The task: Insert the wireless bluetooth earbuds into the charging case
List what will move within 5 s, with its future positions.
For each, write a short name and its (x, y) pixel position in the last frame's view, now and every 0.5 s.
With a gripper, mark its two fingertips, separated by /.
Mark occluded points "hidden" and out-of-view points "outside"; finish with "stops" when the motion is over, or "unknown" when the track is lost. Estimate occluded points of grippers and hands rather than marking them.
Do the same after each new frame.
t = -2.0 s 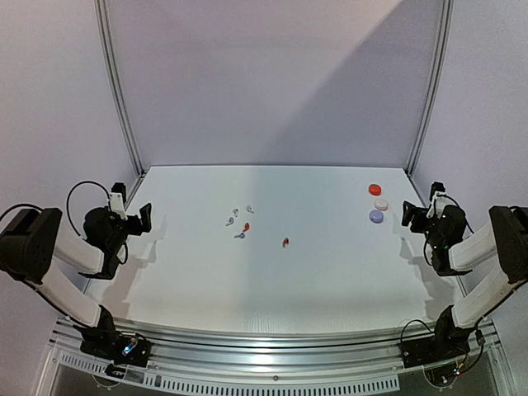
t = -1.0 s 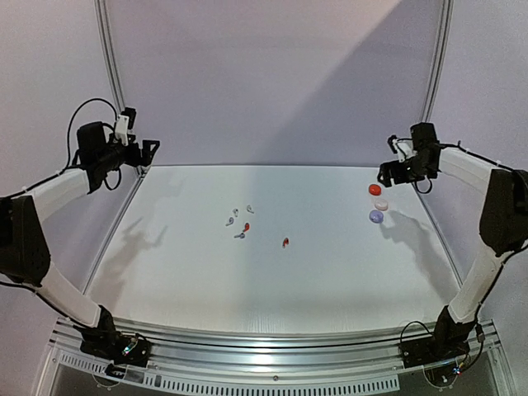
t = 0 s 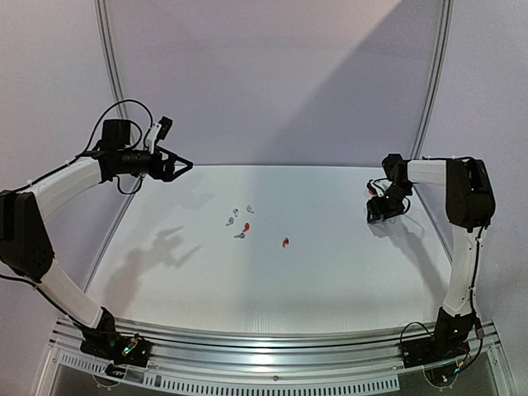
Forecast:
purple charging case: hidden hidden hidden hidden hidden hidden hidden (234, 159) (234, 162) (229, 155) (228, 150)
robot's left gripper: (176, 157)/(192, 165) (176, 157)/(191, 165) (188, 136)/(196, 140) (226, 120)/(227, 126) (245, 137)/(244, 143) (243, 144)/(243, 147) (234, 150)/(233, 156) (234, 157)/(232, 164) (233, 161)/(231, 168) (227, 166)/(224, 176) (228, 154)/(226, 159)
robot's right gripper: (369, 220)/(384, 217) (369, 218)/(380, 215) (341, 181)/(351, 172) (265, 148)/(274, 129) (243, 156)/(251, 134) (241, 156)/(248, 133) (242, 166)/(254, 133) (240, 171)/(243, 159) (239, 169)/(240, 165) (236, 162)/(237, 157) (234, 156)/(236, 152)

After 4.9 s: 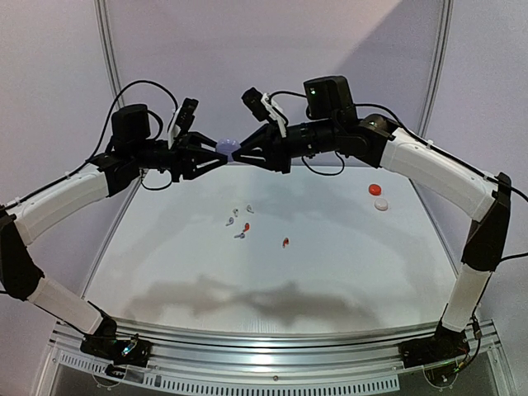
purple charging case: (228, 150) (229, 152) (229, 158) (229, 164) (226, 163) (196, 164) (186, 171) (179, 178) stops
robot's left gripper: (228, 152)/(226, 160) (228, 157)/(227, 162) (228, 162)/(227, 169) (228, 168)/(227, 175) (224, 168)/(224, 173) (192, 170)/(195, 172) (179, 185)/(182, 187) stops
robot's right gripper: (234, 157)/(236, 152) (231, 161)/(238, 144) (233, 158)/(241, 143) (233, 154)/(242, 140) (229, 139)/(242, 124) (253, 155)/(269, 154) (222, 224)/(235, 220) (222, 225)/(232, 222) (229, 232)/(237, 229) (237, 238)/(242, 236) (231, 259)/(234, 254)

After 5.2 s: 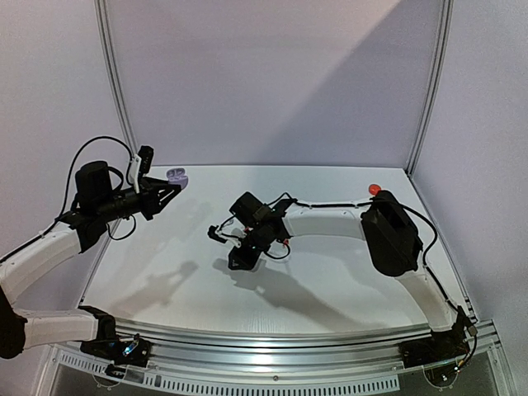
purple charging case: (177, 179) (177, 180) (177, 180) (175, 181) (173, 179) (171, 183) (169, 188) stops
robot's left gripper: (176, 185)/(179, 188) (176, 185)/(179, 188) (176, 187)/(179, 190) (174, 187)/(178, 189) (173, 186)/(176, 189) (170, 186)/(174, 188) (169, 195)/(173, 197) stops
robot's right gripper: (231, 269)/(234, 263) (242, 295)/(242, 285) (237, 285)/(239, 268) (249, 244)/(278, 229) (250, 215)/(283, 216) (244, 257)/(267, 254) (243, 280)/(264, 274) (251, 286)/(269, 280) (260, 288)/(277, 279) (256, 286)/(268, 277) (257, 285)/(262, 282)

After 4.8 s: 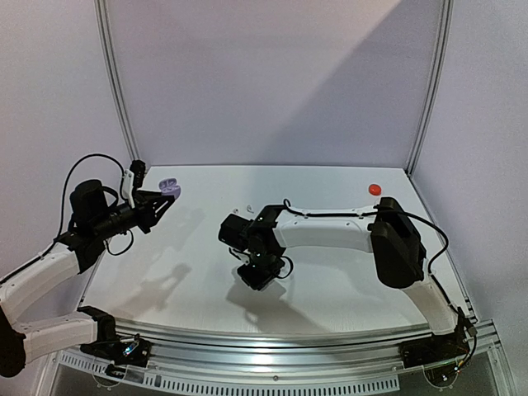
purple charging case: (169, 189) (170, 189) (173, 184) (178, 173) (182, 163) (186, 154) (188, 150) stops
robot's left gripper: (169, 196)/(173, 198) (169, 196)/(173, 199) (172, 194)/(175, 197) (184, 174)/(186, 178) (188, 164)/(190, 169) (188, 160)/(189, 166) (189, 155)/(191, 161) stops
robot's right gripper: (256, 286)/(263, 281) (258, 284)/(262, 281) (245, 241)/(249, 239) (223, 152)/(227, 151) (194, 132)/(198, 132) (189, 123)/(193, 123) (185, 128)/(189, 128) (185, 128)/(189, 128) (185, 143)/(189, 142) (186, 141)/(190, 141) (185, 137)/(189, 136)

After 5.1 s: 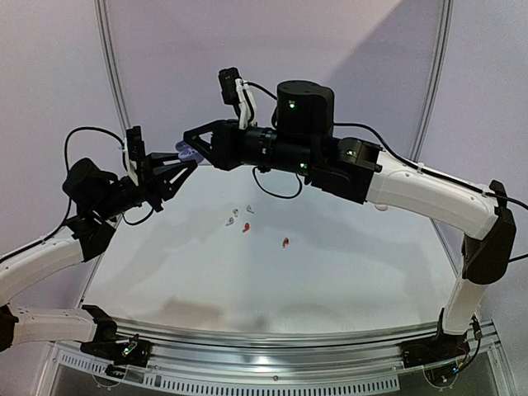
purple charging case: (191, 151) (190, 151) (191, 153) (192, 155) (194, 164) (193, 170) stops
robot's left gripper: (193, 156)/(195, 163) (192, 156)/(194, 163) (194, 159)/(196, 165) (194, 160)/(196, 167) (196, 167)/(198, 175) (194, 174)/(197, 182) stops
robot's right gripper: (186, 136)/(190, 135) (190, 139)/(194, 138) (191, 142)/(195, 141) (189, 147)/(193, 147) (193, 155)/(197, 154) (194, 162)/(197, 162) (192, 159)/(195, 159) (195, 147)/(198, 146) (193, 148)/(196, 147) (188, 159)/(191, 159) (189, 159)/(192, 159)

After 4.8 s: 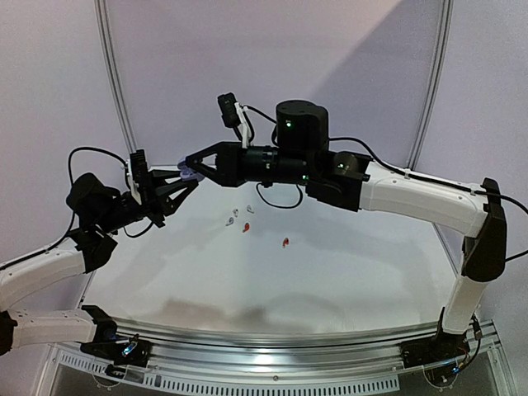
purple charging case: (192, 169) (192, 169) (192, 169) (193, 170) (194, 171) (195, 171) (194, 173) (186, 174) (170, 175) (168, 178) (165, 180)
purple earbud: hidden (197, 169) (197, 169) hidden hidden (200, 172) (200, 172) (191, 172) (174, 172) (172, 175) (170, 176)
robot's left gripper: (194, 174)/(196, 181) (194, 173)/(196, 181) (194, 173)/(196, 181) (194, 174)/(196, 181) (195, 175)/(198, 183) (196, 176)/(198, 184) (195, 180)/(197, 186) (190, 180)/(193, 184) (169, 183)/(174, 185) (168, 186)/(172, 187) (166, 187)/(170, 189)
robot's right gripper: (189, 161)/(192, 160) (191, 157)/(194, 156) (192, 159)/(195, 159) (192, 161)/(195, 161) (194, 163)/(197, 162) (198, 162)/(203, 161) (203, 160)/(213, 159) (231, 136)/(249, 138) (218, 195)/(241, 194) (217, 206)/(233, 208) (222, 212)/(234, 214)

